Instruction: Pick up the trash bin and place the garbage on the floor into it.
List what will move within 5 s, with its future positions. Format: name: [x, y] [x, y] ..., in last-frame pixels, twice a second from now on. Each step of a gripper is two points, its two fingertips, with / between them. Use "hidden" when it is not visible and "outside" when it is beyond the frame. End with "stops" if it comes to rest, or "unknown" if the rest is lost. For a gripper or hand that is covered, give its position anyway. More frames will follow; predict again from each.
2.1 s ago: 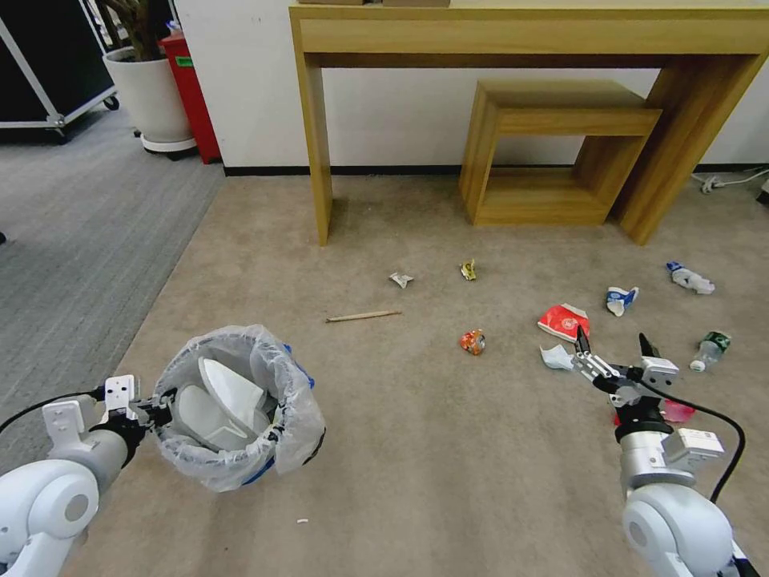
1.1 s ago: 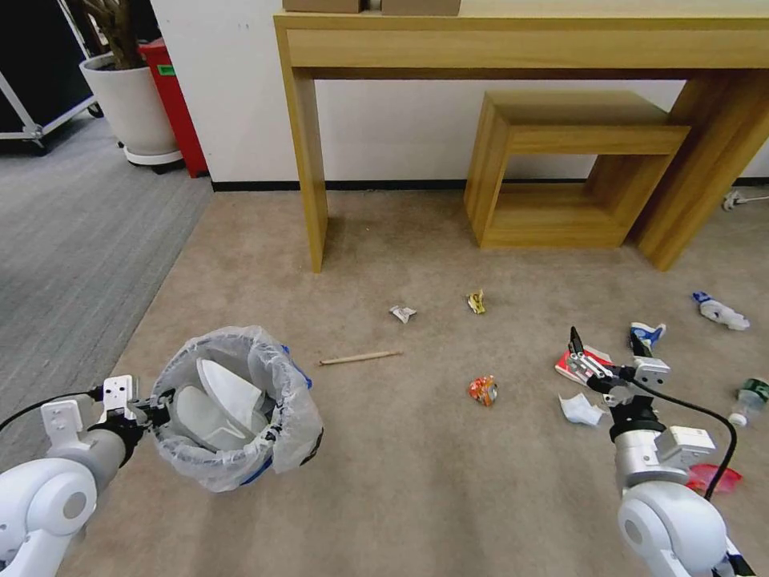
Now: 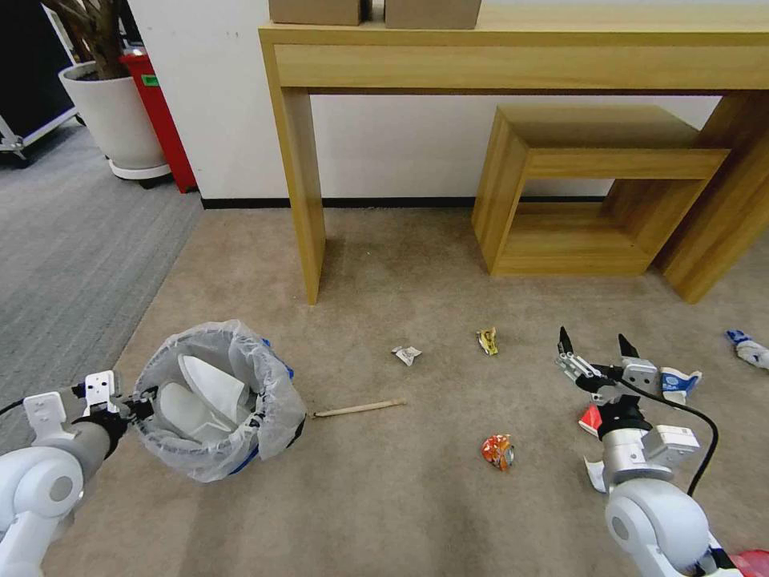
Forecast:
crumpled orange wrapper: [497, 451] [497, 451] [498, 453] [499, 457] [502, 473] [503, 481] [503, 481] [503, 481] [504, 480] [507, 478] [507, 447]
long tan stick: [358, 409] [358, 409] [358, 410] [358, 413] [357, 427] [357, 434] stops
robot's right gripper: [622, 338]/[564, 329] [623, 338]/[565, 329] [623, 339]/[565, 331] [623, 337]/[565, 329] [619, 337]/[561, 329] [595, 392]/[544, 373] [580, 484]/[528, 464] [546, 495]/[499, 482] [536, 491]/[497, 482] [524, 488]/[506, 484] [515, 456]/[512, 455]

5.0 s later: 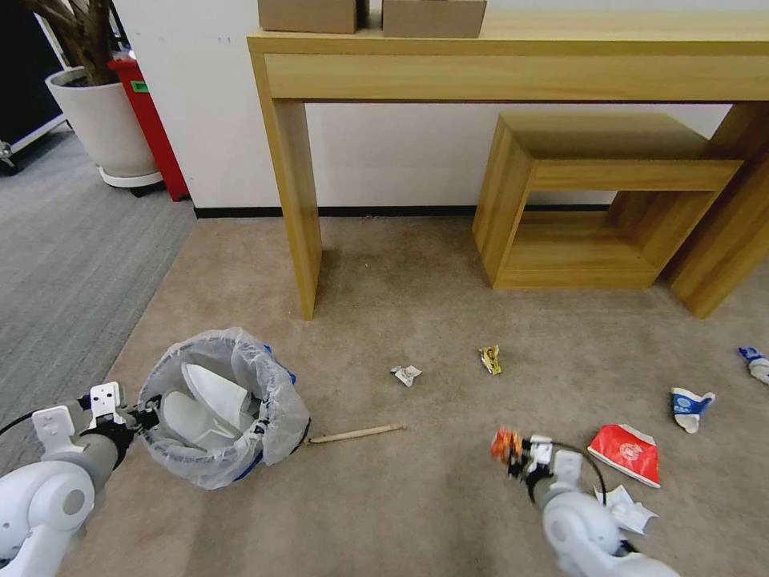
trash bin with plastic liner: [223, 408] [228, 405] [236, 400] [244, 394] [250, 389] [250, 389] [247, 392] [244, 395] stops
crumpled orange wrapper: [507, 447] [472, 303] [397, 322] [321, 342] [258, 361] [245, 380] [261, 396] [269, 405] stops
robot's left gripper: [158, 398]/[159, 398] [163, 396]/[163, 396] [179, 385]/[180, 385] [184, 379]/[184, 379] [184, 375]/[184, 375] [186, 376]/[186, 376] [183, 380]/[183, 380] [176, 382]/[176, 382] [178, 384]/[179, 384] stops
robot's right gripper: [515, 456]/[512, 455] [486, 321]/[483, 321] [379, 300]/[377, 302] [297, 325]/[295, 327] [270, 364]/[267, 366] [258, 372]/[251, 376] [278, 340]/[247, 358] [375, 279]/[332, 284] [451, 295]/[411, 299] [508, 274]/[466, 274] [595, 283]/[543, 280]

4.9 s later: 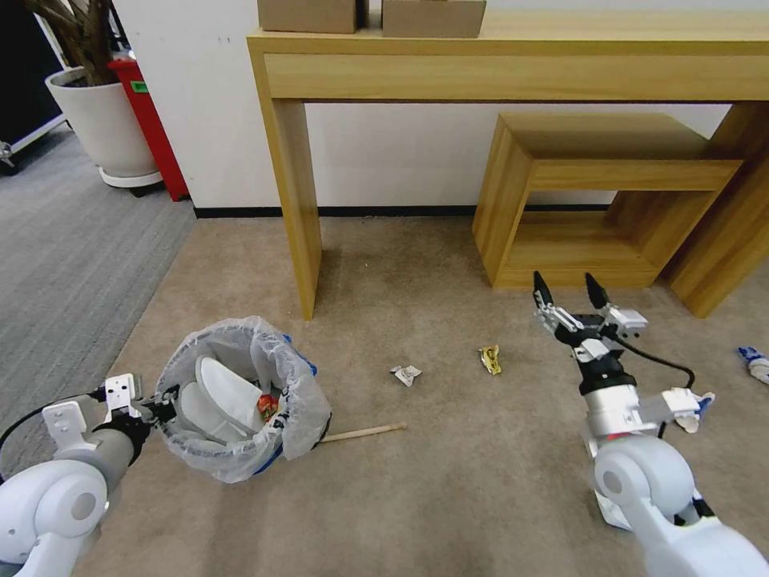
long tan stick: [357, 434] [357, 434] [357, 442] [358, 451] stops
robot's left gripper: [177, 388]/[177, 388] [173, 390]/[173, 390] [174, 392]/[174, 392] [174, 392]/[175, 392] [173, 394]/[174, 394] [175, 396]/[175, 396] [174, 401]/[174, 401] [176, 402]/[176, 402] [176, 406]/[177, 406] [177, 407]/[177, 407] [172, 410]/[172, 410]
robot's right gripper: [587, 276]/[536, 273] [574, 309]/[527, 304] [567, 309]/[522, 306] [561, 310]/[514, 308] [520, 342]/[477, 330] [456, 391]/[421, 366] [429, 424]/[396, 397] [422, 418]/[386, 437] [399, 410]/[373, 446] [392, 408]/[389, 452] [377, 418]/[381, 461]

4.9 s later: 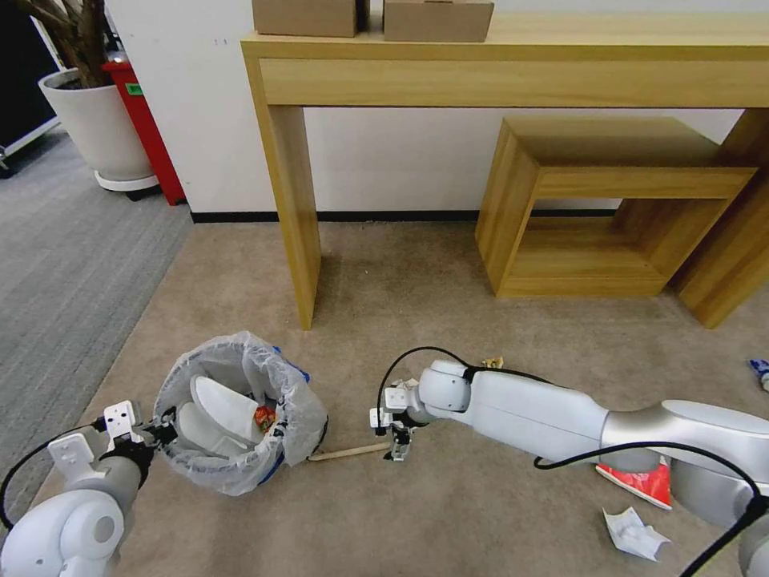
long tan stick: [358, 451] [358, 451] [358, 451] [358, 451] [358, 451] [358, 452] [358, 452] [360, 442] [369, 406] [362, 324] [307, 278]
robot's right gripper: [380, 415]/[383, 459] [378, 422]/[379, 463] [378, 434]/[378, 462] [383, 439]/[383, 464] [379, 440]/[379, 459] [381, 445]/[381, 457] [382, 451]/[382, 456] [384, 452]/[384, 452] [402, 429]/[402, 429] [409, 349]/[409, 350] [329, 314]/[329, 314]

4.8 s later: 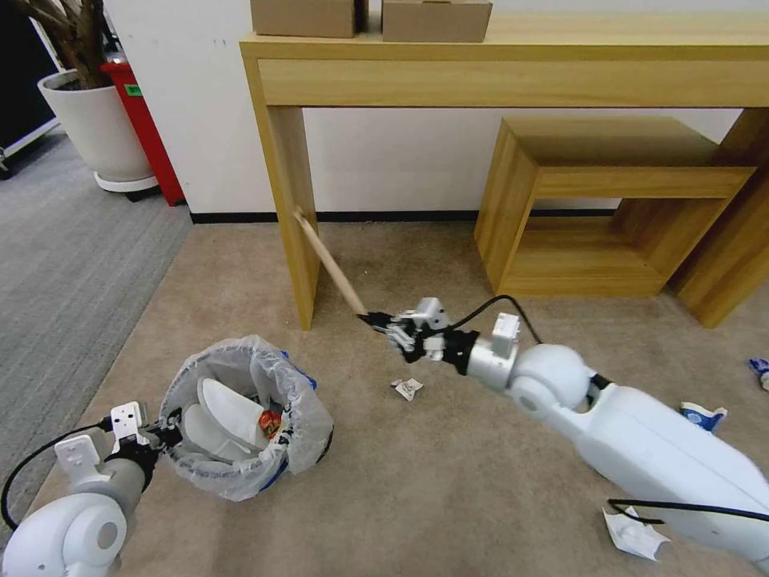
trash bin with plastic liner: [246, 417] [246, 414] [245, 412] [245, 411] [244, 410] [243, 412] [245, 416] [245, 410] [249, 408] [253, 400] [251, 401]
crumpled orange wrapper: [270, 424] [271, 422] [271, 420] [272, 420] [271, 418] [268, 420] [270, 422] [272, 417] [276, 416] [280, 408] [278, 409]
long tan stick: [332, 264] [271, 298] [210, 331] [171, 355] [208, 382] [229, 405] [233, 409] [233, 400] [239, 398] [242, 391] [241, 391]
robot's left gripper: [179, 412]/[179, 412] [180, 406]/[180, 406] [182, 403]/[183, 403] [180, 404]/[181, 404] [178, 403]/[178, 403] [174, 406]/[174, 406] [176, 408]/[176, 408] [176, 400]/[176, 400] [183, 393]/[184, 393] [186, 383]/[186, 383] [186, 386]/[187, 386]
robot's right gripper: [367, 316]/[367, 316] [275, 345]/[274, 345] [219, 375]/[218, 375] [212, 389]/[212, 389] [227, 377]/[214, 401] [263, 319]/[230, 364] [396, 238]/[355, 259] [591, 225]/[537, 229] [619, 300]/[564, 295] [612, 320]/[559, 312] [617, 331]/[564, 321]

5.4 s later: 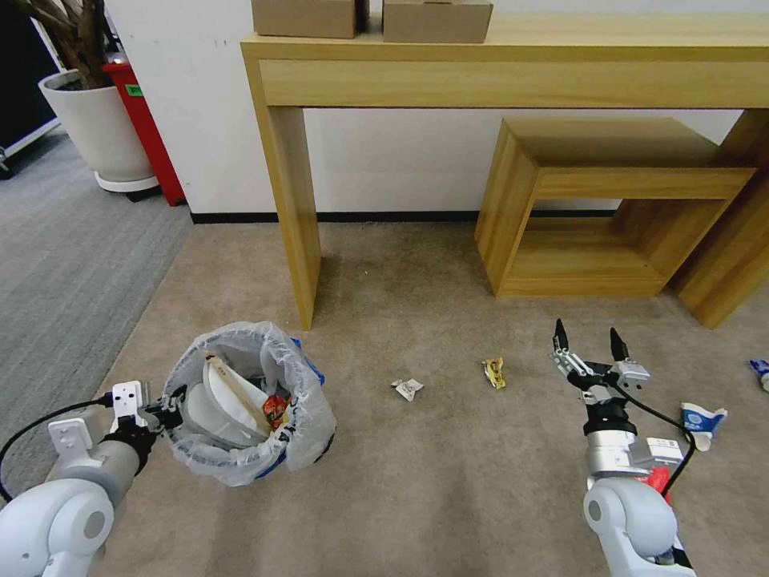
long tan stick: [239, 394] [237, 393] [235, 392] [235, 392] [235, 393] [235, 394] [235, 395] [235, 396] [234, 398] [236, 405] [238, 411]
robot's left gripper: [184, 388]/[184, 388] [182, 389]/[182, 389] [180, 388]/[180, 388] [179, 387]/[179, 387] [180, 387]/[181, 387] [181, 389]/[181, 389] [181, 390]/[181, 390] [180, 391]/[181, 391] [178, 393]/[178, 393] [184, 401]/[184, 401] [185, 407]/[185, 407]
robot's right gripper: [615, 331]/[561, 322] [610, 332]/[556, 324] [605, 332]/[551, 324] [596, 330]/[544, 323] [595, 331]/[544, 324] [593, 332]/[541, 325] [590, 332]/[540, 325] [582, 334]/[532, 328] [499, 385]/[459, 373] [475, 444]/[434, 441] [444, 463]/[405, 476]

